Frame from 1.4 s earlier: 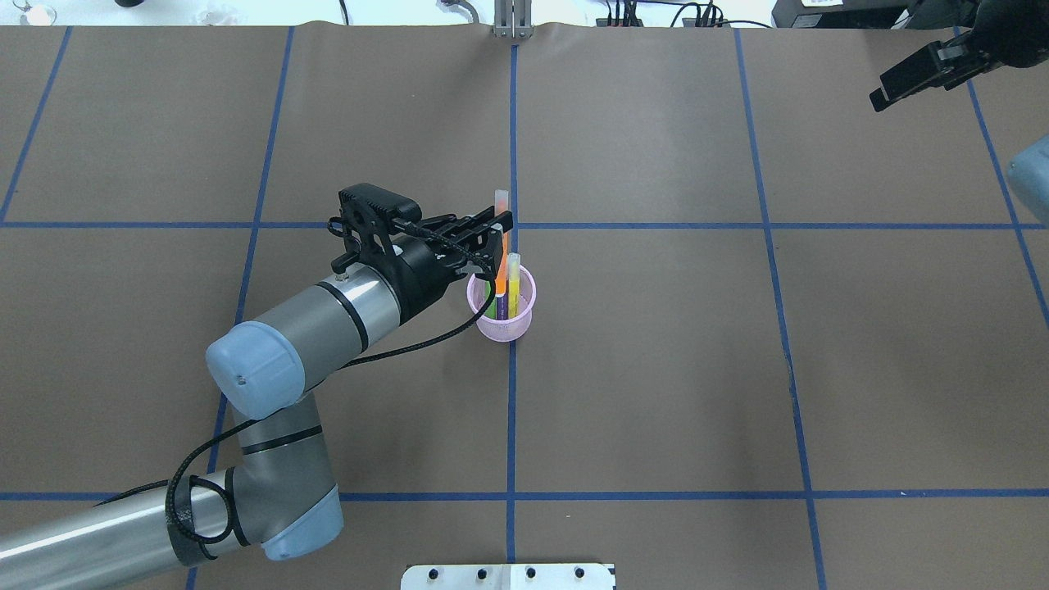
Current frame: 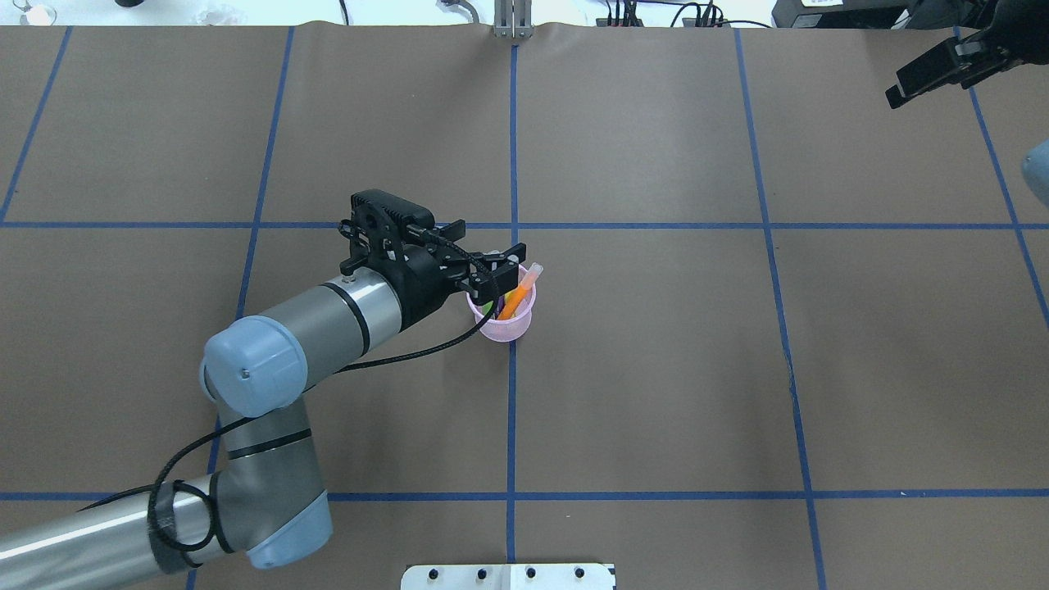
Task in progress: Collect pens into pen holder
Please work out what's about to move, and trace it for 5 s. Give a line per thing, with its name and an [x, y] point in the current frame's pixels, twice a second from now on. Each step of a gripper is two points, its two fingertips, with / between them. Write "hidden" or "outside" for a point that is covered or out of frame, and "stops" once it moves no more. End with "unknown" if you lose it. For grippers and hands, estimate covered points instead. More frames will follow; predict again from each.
robot's left gripper: [465, 226]/[521, 248] [345, 236]/[405, 262] [128, 203]/[188, 236] outside outside outside outside stops
robot's right gripper: [892, 101]/[958, 83] [972, 119]/[1041, 105] outside outside outside outside outside outside outside outside outside

